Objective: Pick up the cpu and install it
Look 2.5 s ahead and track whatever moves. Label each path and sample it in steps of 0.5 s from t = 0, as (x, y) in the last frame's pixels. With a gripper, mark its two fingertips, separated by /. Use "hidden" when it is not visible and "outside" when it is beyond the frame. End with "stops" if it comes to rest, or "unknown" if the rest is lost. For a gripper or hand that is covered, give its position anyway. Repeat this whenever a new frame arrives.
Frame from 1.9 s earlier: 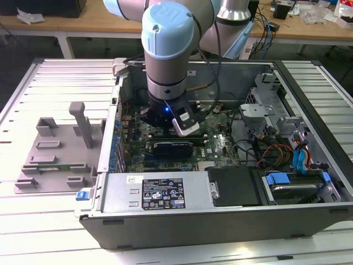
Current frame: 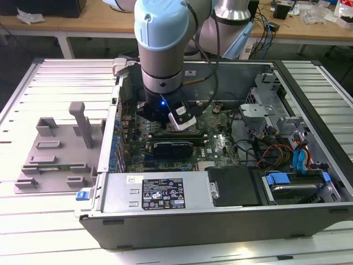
gripper: (165, 126)/(164, 126) (164, 123)/(164, 123) (172, 121)/(171, 121) (178, 123)/(178, 123) (181, 122)/(181, 122) (182, 119)/(182, 119)

